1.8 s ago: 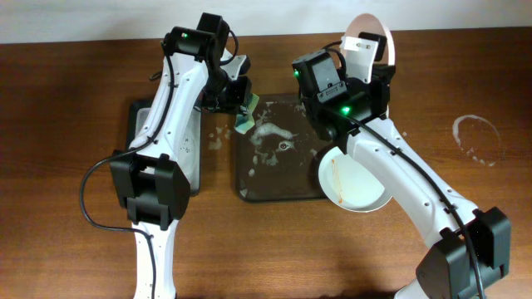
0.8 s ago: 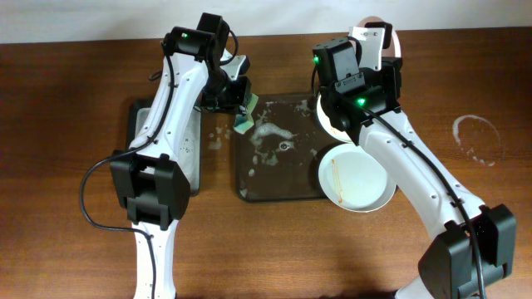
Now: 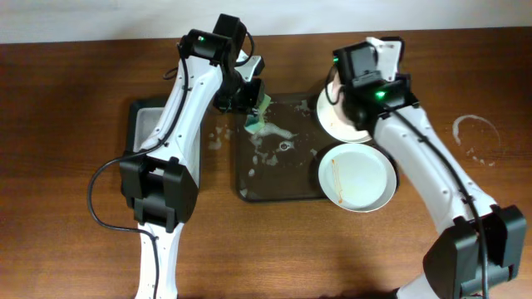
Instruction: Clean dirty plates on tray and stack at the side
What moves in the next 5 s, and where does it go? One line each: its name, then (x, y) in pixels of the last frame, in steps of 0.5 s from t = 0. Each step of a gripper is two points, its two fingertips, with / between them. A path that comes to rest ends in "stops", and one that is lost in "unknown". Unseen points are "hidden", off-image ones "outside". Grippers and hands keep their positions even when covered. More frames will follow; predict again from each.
pink plate: (359, 90) (431, 103) (465, 135) stops
pale blue plate: (357, 178) (357, 178) (357, 178) (357, 178) (357, 178) (357, 178) (357, 178) (353, 176) (328, 169) (295, 153) (282, 152)
robot's right gripper: (397, 83)/(397, 83) (467, 109)/(467, 109) (493, 157)/(493, 158) (487, 153)/(494, 164) (431, 140)/(441, 147) (388, 181)/(401, 186) (385, 181)/(395, 185) (389, 182)/(389, 183) (368, 179)/(368, 179) (330, 150)/(330, 150) (313, 159)/(313, 159)

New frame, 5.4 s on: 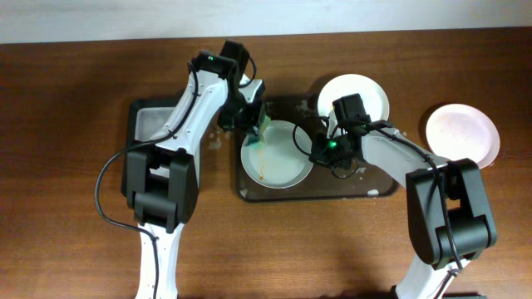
green sponge: (257, 131) (261, 140) (264, 149) (267, 146) (263, 149) (261, 155) (259, 151) (270, 150) (257, 154) (270, 167) (262, 145)
robot's left gripper: (259, 135)/(259, 135) (261, 159)/(261, 159) (261, 134)/(261, 134) (283, 157)/(283, 157) (252, 140)/(252, 140) (274, 159)/(274, 159) (255, 146)/(255, 146) (276, 158)/(276, 158) (248, 143)/(248, 143) (277, 167)/(277, 167) (261, 138)/(261, 138)

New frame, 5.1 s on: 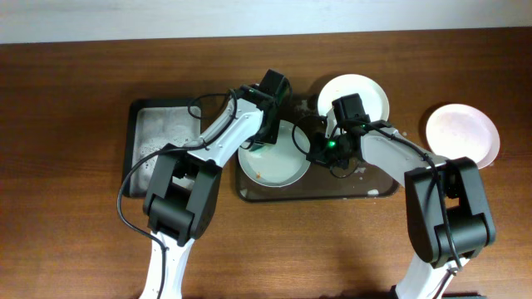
pale blue plate: (274, 154) (274, 154) (276, 153) (289, 148) (302, 142) (326, 137) (350, 132) (305, 126) (282, 137) stops
green sponge: (260, 141) (262, 143) (262, 143) (252, 131) (242, 120) (238, 112) (243, 109) (246, 110) (249, 119) (261, 141) (272, 156)
robot's left gripper: (256, 137)/(256, 137) (267, 167)/(267, 167) (258, 140)/(258, 140) (244, 156)/(244, 156) (247, 108)/(247, 108) (239, 103)/(239, 103) (247, 101)/(247, 101) (244, 100)/(244, 100) (254, 116)/(254, 116) (262, 142)/(262, 142) (275, 158)/(275, 158)
robot's right gripper: (308, 158)/(308, 158) (308, 159)/(308, 159) (307, 158)/(308, 158) (306, 157)/(306, 157) (317, 156)/(317, 156) (378, 137)/(379, 137) (388, 131)/(388, 131) (332, 135)/(332, 135) (314, 149)/(315, 149) stops

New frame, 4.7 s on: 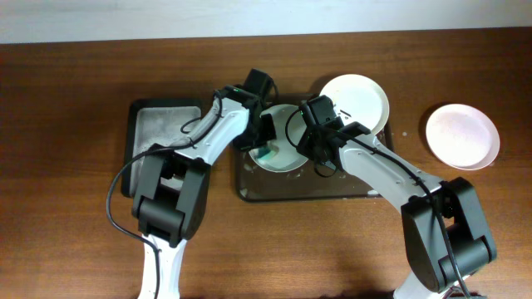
green sponge: (265, 149) (269, 152) (266, 147) (266, 148) (265, 149) (263, 148) (264, 141) (264, 135) (264, 131) (265, 133) (264, 138)
robot's left gripper: (262, 147)/(262, 147) (276, 155)/(276, 155) (259, 136)/(259, 136) (260, 142)/(260, 142) (261, 145)/(261, 145) (262, 147)/(262, 147) (259, 141)/(259, 141) (263, 120)/(263, 120) (271, 136)/(271, 136) (257, 130)/(257, 130) (272, 134)/(272, 134)
robot's right gripper: (313, 149)/(314, 149) (314, 150)/(314, 150) (311, 151)/(311, 151) (322, 123)/(333, 130) (304, 137)/(312, 142) (307, 135)/(307, 135) stops

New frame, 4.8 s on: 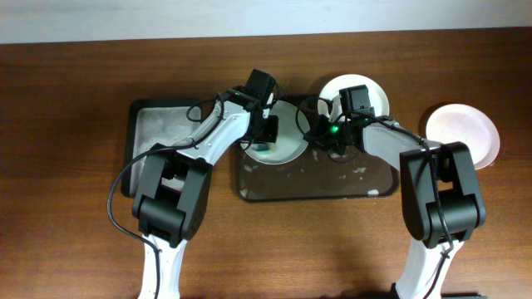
pale blue plate: (275, 133) (278, 128) (275, 130) (275, 130) (278, 129) (282, 128) (286, 127) (343, 110) (393, 93) (367, 115) (380, 101)
green sponge: (263, 144) (265, 128) (277, 142) (272, 132) (262, 116) (262, 116) (263, 116) (256, 116) (250, 119) stops
robot's left gripper: (267, 139)/(267, 139) (263, 122)/(263, 122) (266, 145)/(266, 145) (277, 118)/(277, 118) (254, 122)/(254, 122) (275, 152)/(275, 152) (264, 131)/(264, 131) (258, 116)/(258, 116) (252, 115)/(252, 115) stops
robot's right gripper: (306, 139)/(307, 139) (306, 138)/(307, 138) (306, 139)/(306, 139) (306, 138)/(306, 139) (306, 138)/(306, 139) (306, 139)/(306, 139) (308, 143)/(308, 143) (385, 119)/(385, 119) (425, 115)/(425, 115) (392, 120)/(393, 120) (404, 110)/(404, 110)

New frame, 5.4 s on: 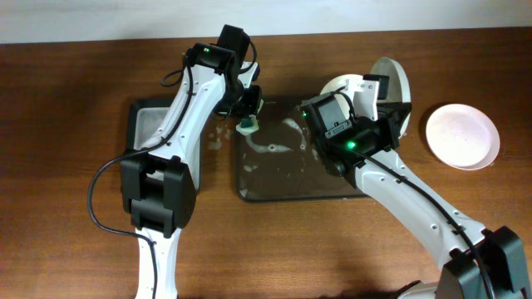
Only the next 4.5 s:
pale blue plate: (387, 98) (380, 114) (376, 126) (392, 122) (441, 108) (461, 119) (463, 134) stops
robot's right gripper: (409, 107)/(409, 107) (398, 129)/(398, 129) (404, 130)/(405, 130) (411, 121)/(412, 121) (477, 122)/(477, 122) (492, 147)/(492, 147) (490, 153)/(496, 161) (465, 98)/(479, 117) (347, 106)/(361, 111) (335, 125)/(348, 131)

